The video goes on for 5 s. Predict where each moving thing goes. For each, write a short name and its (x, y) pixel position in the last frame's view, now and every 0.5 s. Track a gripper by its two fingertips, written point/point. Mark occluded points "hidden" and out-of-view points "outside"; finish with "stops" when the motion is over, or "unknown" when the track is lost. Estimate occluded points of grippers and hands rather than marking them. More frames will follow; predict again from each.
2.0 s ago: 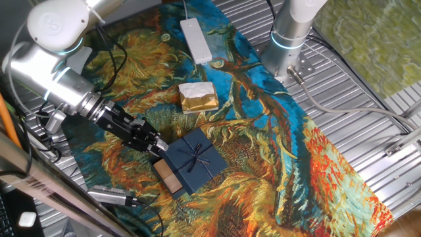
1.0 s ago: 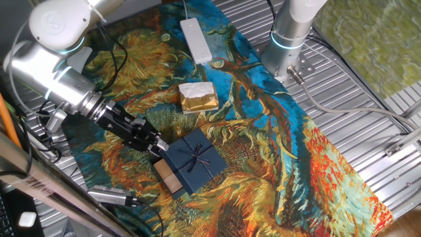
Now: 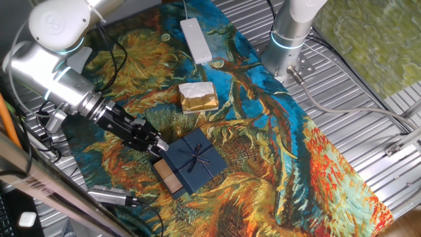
dark blue gift box lid with ribbon bow: (194, 161) (194, 161) (194, 161) (193, 162) (193, 163) (193, 163) (193, 163) (189, 160) (187, 159) stops
gripper: (167, 149)/(163, 153) (167, 149)/(163, 153) (167, 149)/(162, 153) (167, 149)/(162, 153) (167, 150)/(162, 153) (167, 150)/(162, 153) (167, 150)/(162, 153) (162, 148)/(158, 151) (161, 146)/(156, 150) stops

